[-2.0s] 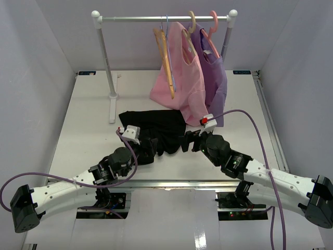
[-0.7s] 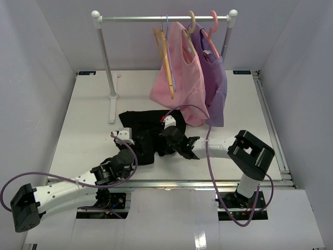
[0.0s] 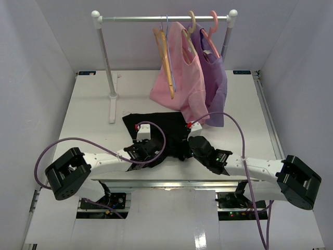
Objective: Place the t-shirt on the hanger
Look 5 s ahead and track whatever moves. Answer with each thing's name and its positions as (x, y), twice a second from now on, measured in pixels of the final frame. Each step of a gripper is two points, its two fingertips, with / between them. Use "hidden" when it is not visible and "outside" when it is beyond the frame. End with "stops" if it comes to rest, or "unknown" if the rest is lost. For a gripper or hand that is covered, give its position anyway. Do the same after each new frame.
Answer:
black t-shirt: (158, 136) (163, 139) (166, 142) (166, 140) (168, 141) (168, 142) (170, 140) stops
robot's left gripper: (143, 146)/(143, 146) (127, 141)/(127, 141) (126, 139)/(126, 139) (119, 141)/(133, 134) (120, 138)/(134, 132) (118, 143)/(131, 137) (121, 144)/(134, 139) (126, 144)/(140, 141) (124, 142)/(138, 138) (123, 143)/(137, 139) (126, 144)/(140, 141)
robot's right gripper: (180, 145)/(180, 145) (193, 154)/(194, 154) (203, 148)/(203, 148) (205, 143)/(210, 143) (170, 150)/(176, 145) (155, 161)/(159, 155) (160, 153)/(162, 151) (161, 145)/(162, 145) (155, 153)/(159, 150) (158, 149)/(159, 149) (159, 144)/(159, 144)

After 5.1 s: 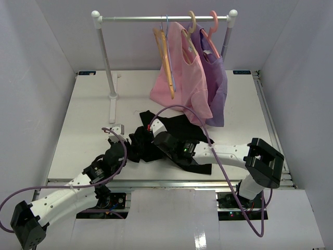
robot's left gripper: (129, 142)/(143, 141) (143, 135)/(156, 138) (141, 131)/(154, 133) (144, 133)/(144, 133) (142, 140)/(142, 140) (139, 142)/(139, 142) (140, 143)/(140, 143) (140, 144)/(140, 144) stops
robot's right gripper: (161, 143)/(161, 143) (160, 132)/(160, 132) (163, 133)/(163, 133) (167, 137)/(167, 137) (164, 131)/(169, 128) (161, 102)/(172, 96) (163, 73)/(174, 68) (164, 75)/(174, 70) (161, 78)/(171, 73) (157, 75)/(167, 70) (155, 78)/(164, 73)

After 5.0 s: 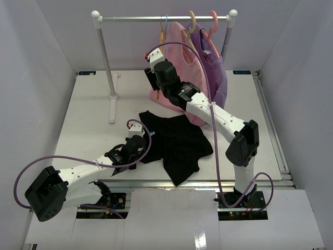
wooden hanger: (161, 57) (163, 57) (163, 56) (165, 55) (166, 52) (166, 52) (166, 53) stops
robot's right gripper: (155, 78)/(164, 73) (158, 75)/(169, 70) (158, 70)/(170, 64) (156, 66)/(167, 61) (158, 68)/(169, 62) (162, 66)/(173, 59) (167, 63)/(178, 57) (165, 67)/(175, 61) (163, 71)/(173, 65) (165, 64)/(176, 58) (176, 53)/(186, 50)

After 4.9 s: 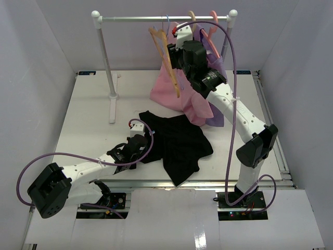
blue wire hanger: (170, 54) (170, 53) (171, 53) (170, 54) (172, 53) (169, 54) (170, 54) (170, 53) (168, 49) (176, 46) (198, 64)
robot's right gripper: (174, 54)/(184, 50) (177, 55)/(186, 52) (179, 55)/(188, 52) (177, 53)/(186, 50) (175, 54)/(183, 51) (171, 58)/(178, 55) (169, 61)/(177, 58) (171, 62)/(173, 61) (173, 56)/(173, 56) (181, 54)/(181, 54) (200, 71)/(200, 71)

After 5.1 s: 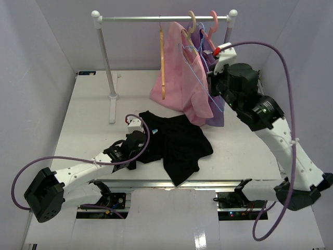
black t-shirt: (168, 145) (166, 144) (165, 144) (164, 143) (162, 141) (157, 137) (155, 138) (153, 139) (153, 140) (151, 143) (150, 148)
blue wire hanger: (202, 69) (199, 126) (197, 142) (193, 147) (183, 144) (171, 139) (170, 139) (173, 142) (174, 146) (171, 151) (169, 150)
robot's left gripper: (145, 142)/(145, 142) (144, 136)/(144, 136) (144, 135)/(144, 135) (146, 131)/(146, 131) (151, 133)/(151, 133) (161, 123)/(161, 123) (165, 133)/(167, 135) (150, 129)/(156, 136) (147, 120)/(153, 132) (155, 141)/(156, 155) (157, 155)/(157, 155)
robot's right gripper: (208, 78)/(208, 78) (211, 137)/(211, 137) (216, 154)/(216, 154) (206, 156)/(206, 156) (194, 149)/(194, 149) (182, 144)/(182, 144) (176, 143)/(176, 143) (186, 150)/(186, 150) (190, 155)/(190, 155) (188, 159)/(188, 159) (188, 159)/(188, 159)

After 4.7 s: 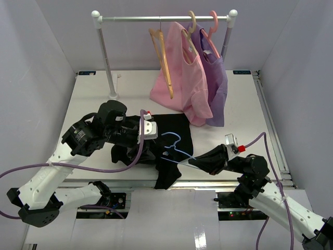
black t-shirt: (151, 144) (149, 149) (148, 152) (146, 149) (146, 149) (146, 149) (145, 149) (145, 149) (147, 149) (151, 146) (153, 147)
blue wire hanger: (170, 153) (168, 148) (165, 142) (152, 128) (150, 127) (150, 127) (150, 128) (150, 131) (152, 135) (156, 141) (162, 142)
robot's left gripper: (156, 145)/(156, 158) (156, 156)/(156, 156) (153, 147)/(153, 147) (143, 138)/(143, 138) (143, 139)/(143, 139) (144, 139)/(144, 139) (144, 140)/(144, 140) (144, 140)/(144, 140) (142, 148)/(142, 148) (141, 152)/(141, 152) (149, 152)/(149, 152)
robot's right gripper: (188, 160)/(188, 160) (187, 158)/(187, 158) (189, 131)/(196, 122) (178, 130)/(181, 127) (157, 149)/(158, 148) (152, 151)/(154, 149) (150, 153)/(153, 150) (150, 153)/(150, 153) (183, 129)/(183, 129) (198, 117)/(198, 117) (183, 124)/(183, 124)

